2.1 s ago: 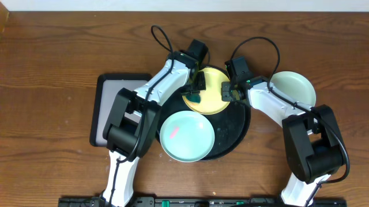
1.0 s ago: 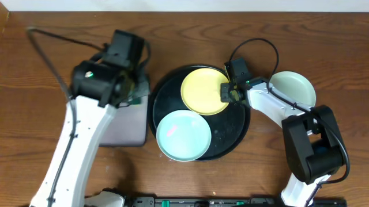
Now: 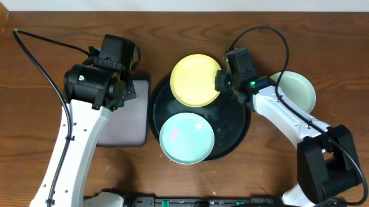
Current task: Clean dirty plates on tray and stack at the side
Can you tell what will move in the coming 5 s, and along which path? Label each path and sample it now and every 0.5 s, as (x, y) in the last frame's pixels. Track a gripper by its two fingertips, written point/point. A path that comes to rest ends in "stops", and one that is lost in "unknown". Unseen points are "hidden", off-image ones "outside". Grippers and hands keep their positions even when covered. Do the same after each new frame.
yellow plate: (196, 81) (182, 79) (174, 76) (170, 74) (174, 70) (178, 67) (189, 65) (229, 73) (270, 82) (301, 90) (293, 94)
robot's right gripper: (220, 77)/(220, 77) (200, 75)/(200, 75) (195, 68)/(195, 68) (191, 62)/(191, 62) (190, 54)/(190, 54) (190, 55)/(190, 55) (214, 53)/(214, 53) (243, 70)/(243, 70) (314, 90)/(314, 90) (330, 99)/(330, 99) (313, 102)/(321, 109)

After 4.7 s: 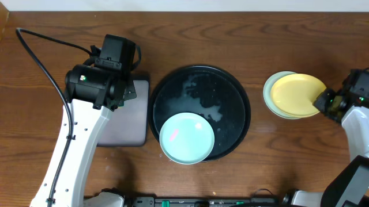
yellow plate: (299, 95) (289, 94) stops
robot's right gripper: (324, 105)/(324, 105) (305, 104)/(313, 112) (253, 118)/(263, 122) (203, 139)/(227, 139) (202, 146)/(210, 147) (205, 144)/(209, 144) (201, 137)/(214, 139) (206, 148)/(212, 150) (206, 149)/(212, 151) (209, 150)/(211, 151) (205, 153)/(211, 155)

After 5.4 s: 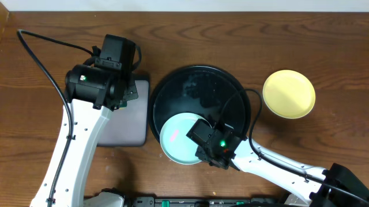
light blue plate: (187, 138) (187, 138) (187, 138) (189, 140) (194, 127) (199, 115) (204, 106) stops
green and yellow sponge: (120, 99) (120, 99) (120, 99) (120, 99) (120, 99) (120, 99) (121, 99) (132, 99) (143, 99) (156, 99) (176, 100)
robot's left gripper: (115, 90)/(117, 90) (115, 90)/(117, 90) (115, 90)/(117, 90) (115, 90)/(117, 90) (115, 90)/(117, 90) (115, 90)/(117, 90) (115, 90)/(117, 90) (115, 90)/(117, 89) (127, 82)/(129, 82) (159, 90)/(161, 90) (178, 91)/(180, 91)
robot's right gripper: (205, 154)/(211, 156) (206, 154)/(210, 156) (205, 153)/(209, 156) (208, 155)/(210, 156) (212, 150)/(212, 150) (226, 115)/(226, 115) (230, 113)/(230, 113) (223, 111)/(238, 115) (227, 98)/(243, 97) (231, 107)/(242, 107) (230, 110)/(238, 110)

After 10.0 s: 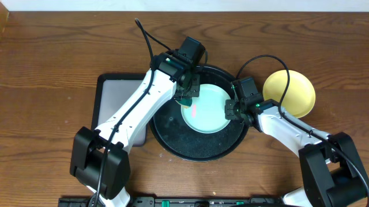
green and yellow sponge: (184, 100) (189, 102) (190, 107) (195, 102) (201, 93) (201, 95) (193, 111) (212, 113) (189, 101) (140, 107) (126, 116)
robot's left gripper: (185, 91)/(187, 91) (189, 94)/(191, 94) (189, 102)/(191, 102) (197, 105)/(198, 105) (213, 102)/(214, 102) (197, 94)/(198, 94) (194, 107)/(195, 107) (213, 115)/(214, 115) (181, 85)/(183, 84) (124, 96)/(125, 96) (123, 112)/(128, 111)

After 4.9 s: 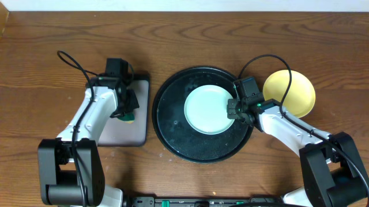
green and yellow sponge: (126, 114) (126, 120) (126, 120) (125, 118) (114, 96) (111, 90) (112, 90) (114, 97) (117, 104) (124, 99) (165, 98)
robot's left gripper: (124, 109)/(126, 109) (121, 115)/(130, 112) (123, 118)/(130, 116) (123, 114)/(125, 114) (112, 101)/(113, 101) (112, 101)/(113, 101) (112, 101)/(113, 101) (113, 102)/(114, 102) (115, 98)/(117, 98) (122, 92)/(123, 92) (166, 85)/(168, 85)

